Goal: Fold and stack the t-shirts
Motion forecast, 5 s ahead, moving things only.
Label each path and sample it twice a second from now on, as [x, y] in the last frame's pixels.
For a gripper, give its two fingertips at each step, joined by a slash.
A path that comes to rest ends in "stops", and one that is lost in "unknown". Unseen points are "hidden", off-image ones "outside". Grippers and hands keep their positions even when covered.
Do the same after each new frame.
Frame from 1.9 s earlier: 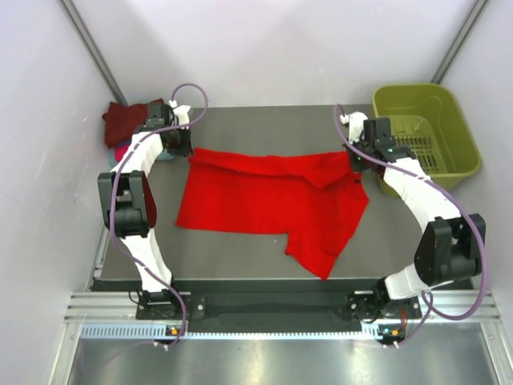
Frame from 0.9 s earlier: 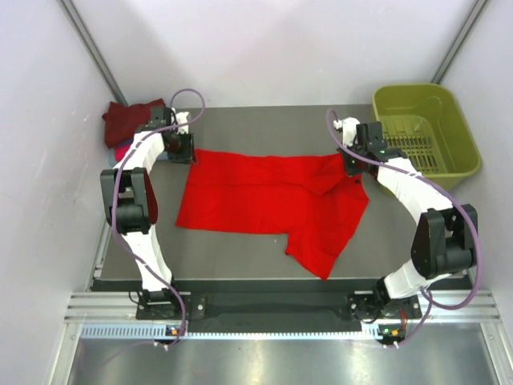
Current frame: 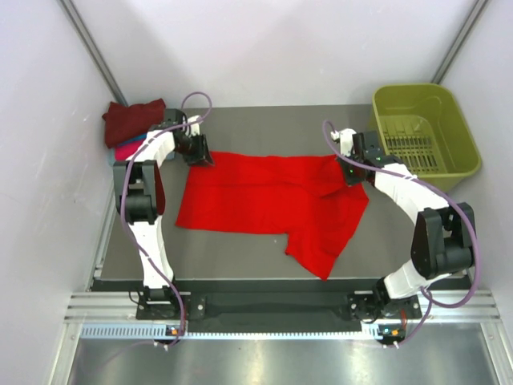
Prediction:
robot's right gripper: [347, 179]/[347, 179] [345, 180]/[350, 178] [317, 171]/[326, 163] [305, 192]/[309, 188] [310, 194]/[313, 191] [315, 190]/[315, 190] [314, 191]/[317, 188] [317, 193]/[317, 192] [314, 192]/[317, 190] [317, 197]/[317, 197] [310, 193]/[310, 193]

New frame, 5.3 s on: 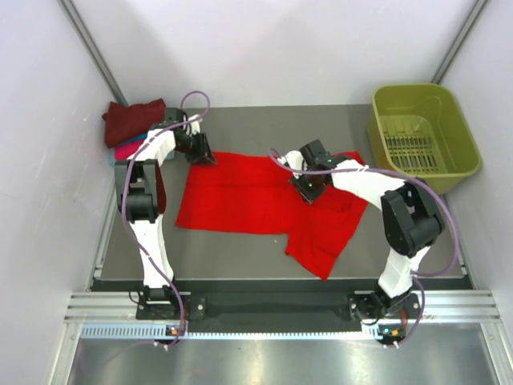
red t-shirt: [278, 201] [278, 201] [279, 199] [283, 192] [285, 188] [285, 188] [285, 188] [285, 187] [285, 185] stops
robot's left gripper: [211, 164]/[216, 163] [211, 163]/[216, 162] [210, 167]/[215, 165] [209, 158]/[214, 156] [210, 150]/[216, 149] [187, 146]/[197, 145] [191, 164]/[200, 162] [198, 162]/[198, 162] [200, 155]/[200, 155] [199, 154]/[199, 154] [196, 154]/[196, 154]
robot's right gripper: [305, 200]/[309, 196] [330, 173]/[343, 169] [328, 173]/[342, 173] [324, 148]/[337, 149] [322, 147]/[336, 148] [322, 148]/[335, 149] [322, 149]/[335, 149] [322, 150]/[334, 150] [323, 150]/[334, 150] [322, 147]/[334, 147] [332, 145]/[344, 146]

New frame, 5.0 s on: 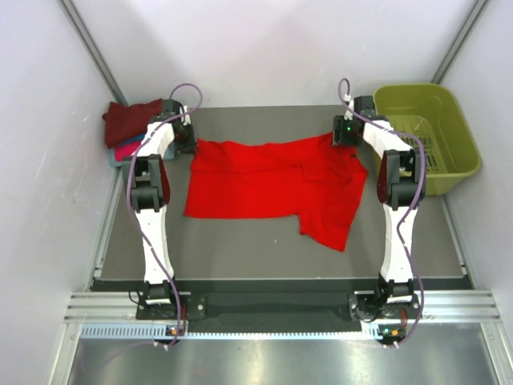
robot's left gripper: [196, 154]/[196, 154] [185, 148]/[193, 146] [205, 154]/[212, 152] [203, 144]/[210, 142] [196, 138]/[204, 136] [188, 137]/[198, 135] [190, 157]/[199, 155] [190, 156]/[199, 153] [189, 172]/[198, 168] [186, 204]/[195, 197] [187, 217]/[195, 209]
robot's right gripper: [333, 145]/[345, 146] [333, 146]/[348, 146] [333, 147]/[348, 147] [333, 142]/[347, 143] [334, 141]/[351, 141] [337, 172]/[349, 157] [340, 239]/[342, 220] [340, 254]/[339, 237] [340, 244]/[340, 238] [338, 231]/[338, 231] [337, 227]/[337, 227]

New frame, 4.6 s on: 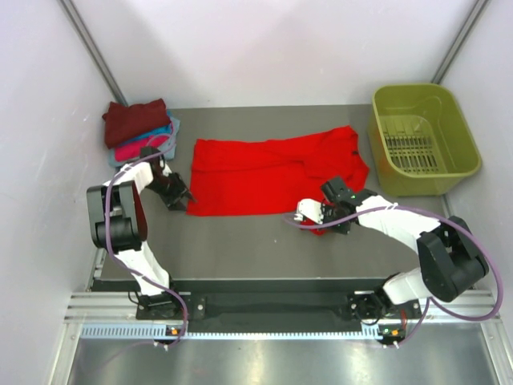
red t-shirt: [284, 177] [284, 177] [284, 172] [285, 167] [285, 162] stops
robot's left gripper: [187, 209]/[196, 201] [186, 217]/[194, 209] [191, 216]/[191, 216] [184, 174]/[184, 174] [187, 162]/[187, 162] [194, 151]/[194, 151] [186, 154]/[194, 148] [218, 145]/[225, 141] [230, 165]/[236, 161] [230, 171]/[237, 167] [231, 172]/[237, 168]
robot's right gripper: [337, 228]/[337, 228] [337, 227]/[337, 227] [337, 226]/[337, 226] [358, 168]/[358, 168] [351, 156]/[351, 156] [351, 139]/[351, 139] [344, 143]/[353, 136] [326, 136]/[338, 130] [318, 161]/[328, 157] [313, 162]/[323, 158] [308, 139]/[319, 135]

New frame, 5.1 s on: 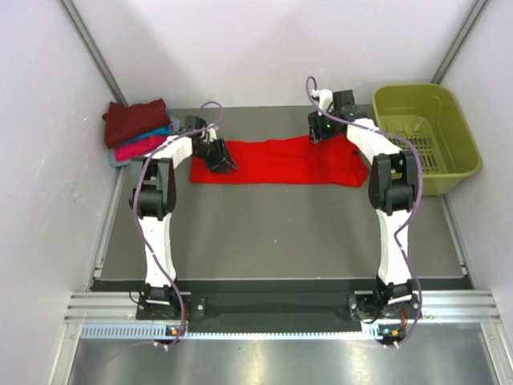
red t-shirt: [285, 160] [285, 160] [284, 159] [282, 156] [278, 152] [274, 151] [273, 152] [273, 151] [270, 154] [264, 168] [264, 170]
robot's left gripper: [230, 172]/[237, 168] [209, 148]/[220, 144] [198, 157]/[211, 152] [201, 159]/[201, 159] [201, 174]/[201, 174] [203, 192]/[206, 191] [190, 154]/[199, 154] [193, 154]/[201, 154] [193, 169]/[202, 168] [199, 205]/[208, 204] [195, 216]/[205, 215]
robot's right gripper: [309, 139]/[320, 135] [327, 153]/[339, 148] [339, 172]/[351, 167] [340, 163]/[342, 163] [336, 149]/[339, 148] [328, 137]/[338, 134] [326, 126]/[344, 123] [311, 159]/[327, 163] [306, 144]/[321, 148] [298, 143]/[313, 145] [295, 148]/[311, 149]

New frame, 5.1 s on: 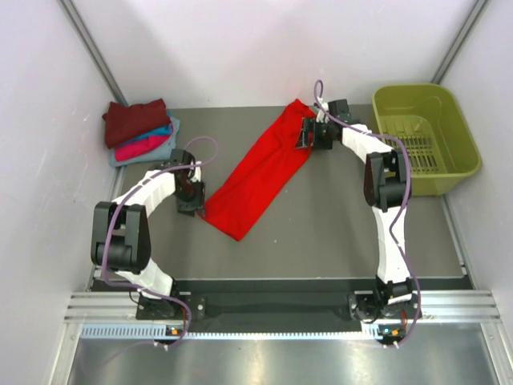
red t-shirt: [264, 170] [264, 170] [264, 170] [264, 176] [264, 176] [265, 176] [270, 175] [277, 172] stops
robot's left gripper: [195, 215]/[205, 215] [198, 205]/[208, 204] [206, 206]/[206, 206] [208, 220]/[208, 220] [209, 218]/[209, 218] [210, 218]/[210, 218] [217, 225]/[217, 225] [228, 234]/[228, 234] [216, 219]/[223, 220] [215, 207]/[223, 207] [220, 183]/[227, 183]
robot's right gripper: [295, 148]/[311, 149] [297, 149]/[312, 150] [313, 149]/[317, 149] [316, 143]/[317, 142] [305, 153]/[314, 155] [305, 154]/[305, 154] [315, 149]/[315, 149] [317, 152]/[322, 153] [307, 166]/[320, 168] [266, 191]/[276, 192] [265, 209]/[276, 213]

